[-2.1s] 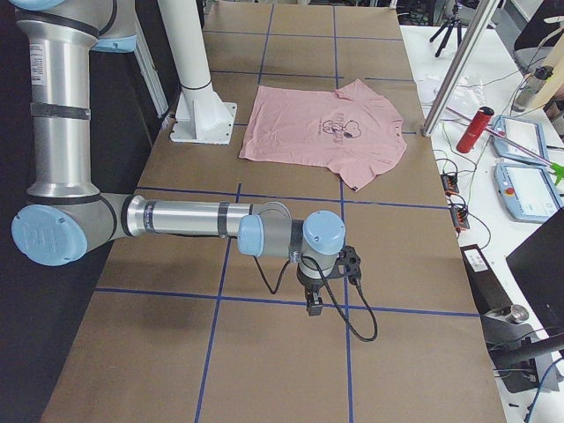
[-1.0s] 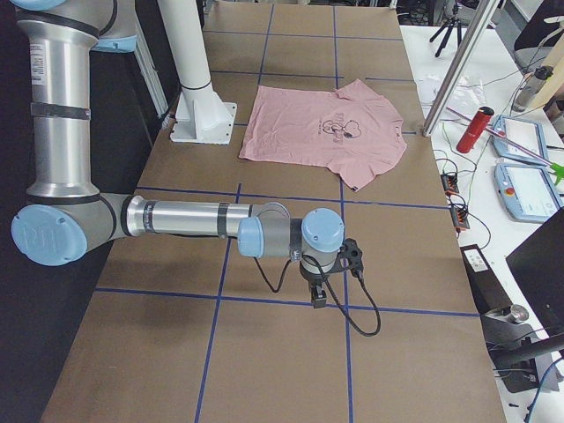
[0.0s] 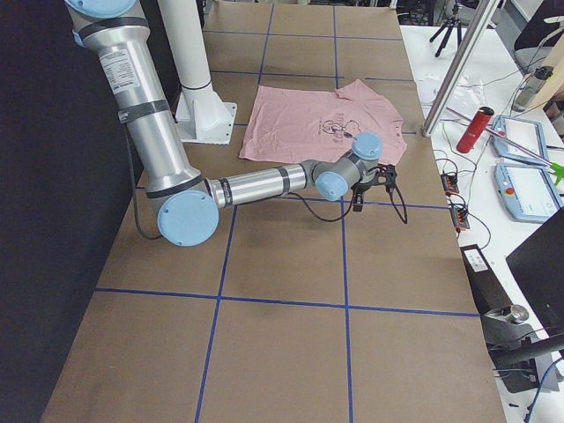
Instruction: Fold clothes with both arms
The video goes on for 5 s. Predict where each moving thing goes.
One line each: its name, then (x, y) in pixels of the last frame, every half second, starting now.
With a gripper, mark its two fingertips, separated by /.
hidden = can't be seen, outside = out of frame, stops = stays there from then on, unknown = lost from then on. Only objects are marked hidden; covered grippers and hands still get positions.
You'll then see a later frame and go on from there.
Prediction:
robot's right gripper: (357, 188)/(356, 209) (360, 171)/(357, 188) (362, 174)/(359, 188) (361, 178)/(358, 190) (360, 180)/(357, 192) (359, 183)/(356, 193) (357, 186)/(357, 187) (356, 167)/(356, 168) (360, 152)/(360, 152) (368, 149)/(368, 150) (372, 144)/(370, 153)

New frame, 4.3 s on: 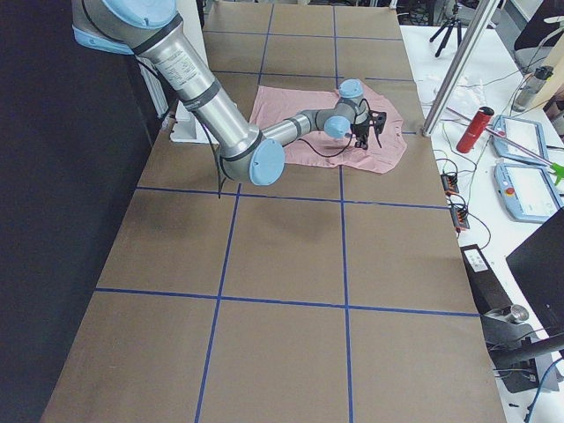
robot's left gripper: outside outside outside/(327, 0) (347, 34)/(345, 39) (358, 58)/(359, 65) (361, 69)/(363, 76) (357, 75)/(358, 82) (356, 78)/(357, 83) (357, 81)/(357, 81) (362, 81)/(362, 81) (363, 95)/(363, 95)
robot's right gripper: (365, 149)/(365, 149) (372, 148)/(371, 153) (367, 136)/(365, 152) (356, 137)/(353, 157) (351, 140)/(346, 162) (344, 148)/(339, 171) stops

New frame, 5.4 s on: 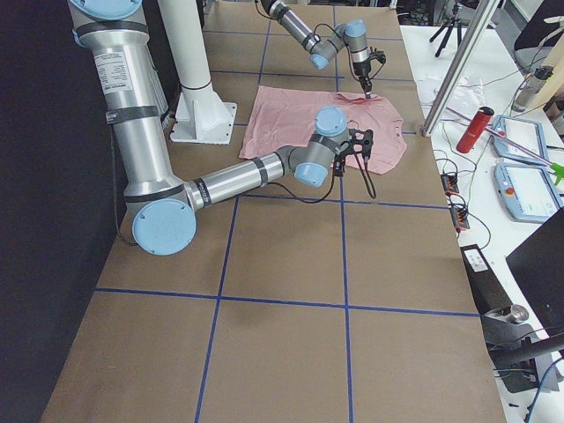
robot's left gripper: (368, 98)/(368, 98) (366, 97)/(368, 100) (347, 79)/(350, 81) (336, 76)/(339, 76) (336, 77)/(339, 78) (336, 78)/(340, 79) (336, 78)/(340, 79) (336, 78)/(340, 79) (336, 77)/(341, 78) (315, 71)/(320, 72) (277, 80)/(282, 85)
robot's right gripper: (346, 146)/(342, 171) (346, 143)/(343, 167) (328, 132)/(319, 153) (284, 135)/(273, 151) (256, 141)/(245, 153) (250, 148)/(239, 158) (249, 153)/(242, 161) (246, 155)/(245, 157) (246, 152)/(246, 152) (245, 146)/(245, 147) (244, 145)/(244, 145)

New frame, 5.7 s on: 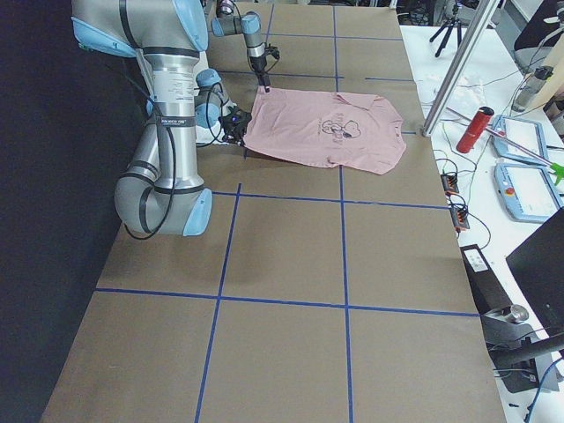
pink T-shirt: (324, 129) (324, 129) (324, 129) (324, 129) (322, 129) (315, 128) (324, 128) (333, 129) (342, 130) (345, 129) (347, 129)
robot's left gripper: (263, 86)/(268, 92) (262, 85)/(267, 92) (262, 85)/(266, 92) (263, 88)/(264, 90) (259, 88)/(260, 88) (246, 81)/(246, 81) (256, 77)/(256, 77) (297, 74)/(297, 74) (335, 75)/(335, 75) (356, 74)/(356, 74) (362, 79)/(362, 79)
robot's right gripper: (244, 146)/(243, 146) (243, 146)/(243, 147) (243, 146)/(243, 147) (243, 146)/(243, 146) (243, 146)/(243, 146) (241, 147)/(240, 147) (254, 139)/(253, 139) (296, 132)/(296, 132) (336, 145)/(336, 146) (364, 150)/(363, 150) (370, 155)/(370, 156)

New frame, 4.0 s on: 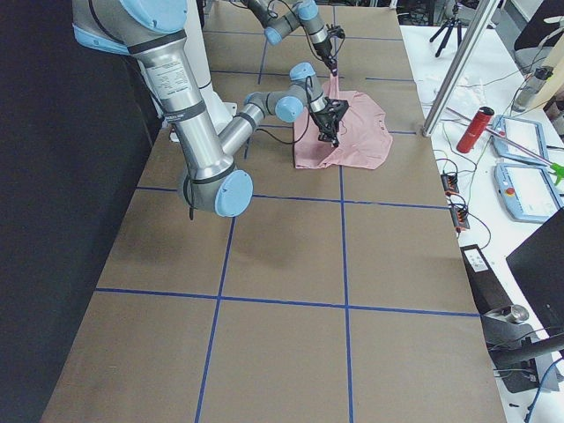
robot's left gripper: (336, 75)/(336, 75) (356, 74)/(356, 74) (362, 79)/(362, 79) (363, 82)/(363, 82) (362, 81)/(364, 82) (356, 83)/(358, 84) stops
robot's right gripper: (338, 146)/(338, 146) (364, 150)/(364, 150) (370, 156)/(370, 156) (371, 155)/(370, 156) (369, 142)/(365, 151) (337, 133)/(330, 151) (320, 139)/(309, 156) (321, 152)/(311, 166) (320, 156)/(314, 165) (318, 157)/(313, 164) (315, 159)/(315, 159)

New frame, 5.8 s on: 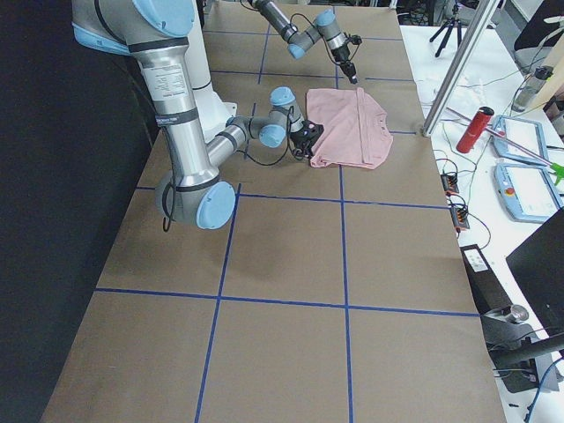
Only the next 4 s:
pink T-shirt: (349, 129) (349, 129) (348, 129) (344, 130) (337, 131) (314, 138) (291, 145) (282, 147) (282, 147)
robot's left gripper: (353, 82)/(356, 83) (353, 82)/(356, 83) (353, 82)/(356, 83) (353, 82)/(356, 83) (353, 82)/(356, 83) (353, 81)/(356, 81) (342, 81)/(345, 82) (319, 80)/(323, 80) (300, 94)/(306, 98)
robot's right gripper: (311, 157)/(310, 158) (315, 155)/(308, 164) (315, 159)/(311, 165) (314, 160)/(313, 160) (288, 139)/(288, 140) (232, 134)/(231, 135) (238, 130)/(228, 139) (291, 110)/(279, 127) (311, 114)/(301, 131)

